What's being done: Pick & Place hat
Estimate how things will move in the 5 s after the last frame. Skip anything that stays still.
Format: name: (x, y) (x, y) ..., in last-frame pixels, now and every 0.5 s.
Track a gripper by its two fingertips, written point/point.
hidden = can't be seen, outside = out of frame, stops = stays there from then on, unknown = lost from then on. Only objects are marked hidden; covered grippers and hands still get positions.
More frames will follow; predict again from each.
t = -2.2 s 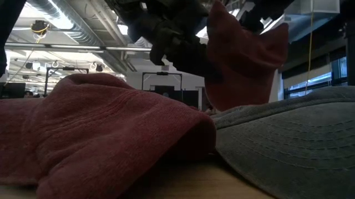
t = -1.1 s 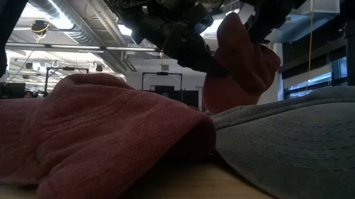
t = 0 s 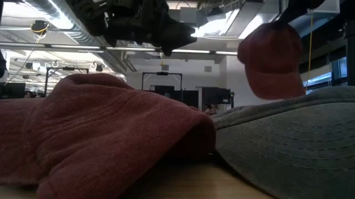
faded red baseball cap: (272, 61) (280, 75) (283, 81) (282, 85) (281, 90) (280, 95) (278, 102) (276, 108) (275, 109) hidden hidden
robot's left gripper: (197, 39)/(195, 32) (197, 39)/(196, 32) (197, 42)/(195, 35) (196, 44)/(195, 37) (196, 46)/(196, 40) (196, 46)/(196, 40) (196, 46)/(196, 40) (195, 49)/(195, 44) stops
robot's right gripper: (274, 31)/(274, 31) (284, 41)/(283, 40) (280, 55)/(280, 53) (280, 54)/(280, 53) (277, 51)/(277, 50) (281, 68)/(281, 67) (274, 79)/(275, 78) (273, 92)/(274, 91) (272, 91)/(274, 89) (272, 93)/(276, 88) (247, 84)/(252, 82)

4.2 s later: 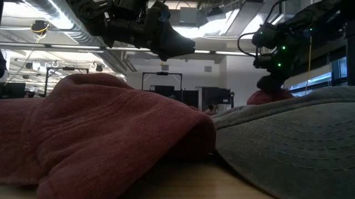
gray baseball cap: (294, 138) (294, 138) (294, 138) (294, 138) (294, 138) (294, 138) (294, 138) (295, 139) (294, 138) (281, 132) (244, 116)
robot's left gripper: (195, 51)/(195, 45) (195, 51)/(195, 45) (196, 49)/(196, 43) (200, 38)/(197, 29) (198, 33)/(193, 20) (197, 35)/(193, 23) (197, 36)/(192, 25) (196, 39)/(191, 28) (196, 39)/(191, 28) (197, 44)/(195, 35) (206, 28)/(206, 16)
robot's right gripper: (271, 92)/(273, 89) (266, 90)/(272, 85) (239, 80)/(243, 79) (224, 70)/(224, 72) (249, 94)/(238, 96) (274, 112)/(263, 117) (303, 126)/(295, 134) (319, 136)/(313, 145) (318, 161)/(309, 161) (282, 142)/(282, 142) (231, 81)/(231, 81)

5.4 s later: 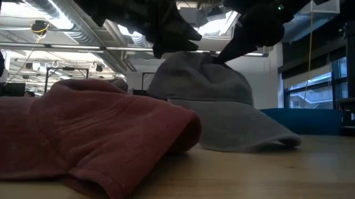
gray baseball cap: (211, 105) (196, 94) (193, 92) (187, 89) (165, 74) (133, 68) (102, 63) (94, 63) (92, 65) (89, 67) (92, 74)
robot's left gripper: (198, 48)/(201, 38) (198, 49)/(201, 39) (199, 47)/(200, 43) (200, 42)/(200, 41) (179, 28)/(179, 27) (147, 20)/(147, 20) (117, 39)/(117, 39) (114, 39)/(114, 39) (106, 40)/(106, 40) (109, 51)/(109, 51) (113, 48)/(113, 48)
robot's right gripper: (216, 65)/(216, 65) (205, 48)/(205, 48) (205, 48)/(205, 48) (207, 44)/(207, 45) (252, 35)/(246, 40) (256, 50)/(251, 56) (255, 53)/(251, 58) (253, 54)/(250, 59) (248, 58)/(247, 63) (248, 59)/(247, 64) (248, 62)/(248, 66)

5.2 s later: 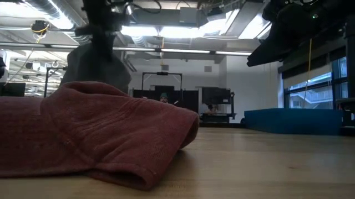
gray baseball cap: (94, 77) (94, 86) (95, 88) (96, 91) stops
robot's left gripper: (110, 60)/(110, 60) (101, 71)/(101, 71) (102, 81)/(101, 82) (101, 72)/(100, 78) (102, 60)/(104, 64) (123, 53)/(122, 46) (158, 65)/(153, 54) (149, 113)/(146, 108) (138, 91)/(142, 87) (131, 114)/(135, 115) (132, 117)/(136, 117)
robot's right gripper: (249, 63)/(248, 66) (249, 63)/(248, 67) (249, 63)/(249, 67) (251, 66)/(250, 69) (251, 66)/(251, 70) (252, 75)/(251, 79) (246, 85)/(244, 88) (243, 80)/(241, 83) (243, 81)/(241, 84) (245, 82)/(242, 85) (247, 81)/(244, 84)

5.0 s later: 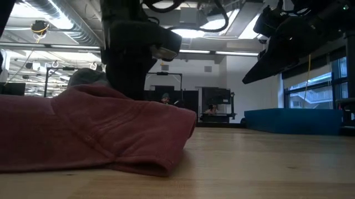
maroon baseball cap: (95, 132) (98, 132) (162, 107) (182, 95) (202, 83) (214, 77) (217, 79) (243, 84) (261, 74) (257, 59) (257, 54)
robot's left gripper: (132, 117)/(136, 117) (135, 120)/(135, 120) (178, 74)/(178, 74) (202, 49)/(202, 48) (208, 43)/(208, 43) (212, 37)/(212, 37) (211, 37)/(212, 37) (201, 27)/(206, 19) (188, 23)/(191, 10) (182, 39)/(185, 31) (181, 41)/(184, 33)
robot's right gripper: (247, 81)/(244, 84) (247, 80)/(244, 85) (248, 73)/(245, 82) (234, 49)/(233, 65) (242, 40)/(237, 60) (238, 49)/(237, 60) (238, 54)/(237, 56) (248, 61)/(248, 61) (258, 31)/(258, 32) (266, 37)/(265, 36) (261, 26)/(260, 26)

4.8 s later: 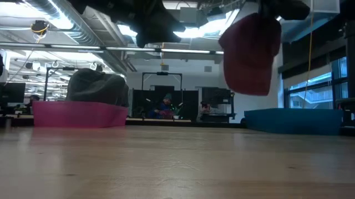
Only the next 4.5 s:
maroon baseball cap: (250, 54) (266, 54) (276, 72) (285, 90) (284, 98) (281, 101) (279, 101) (278, 102) (277, 103) (276, 107)
robot's right gripper: (259, 30)/(258, 29) (273, 29)/(272, 28) (296, 51)/(296, 50) (299, 73)/(298, 72) (294, 93)/(291, 86) (287, 94)/(289, 86) (275, 82)/(281, 79) (273, 68)/(280, 70) (273, 97)/(283, 97) (269, 113)/(278, 110)

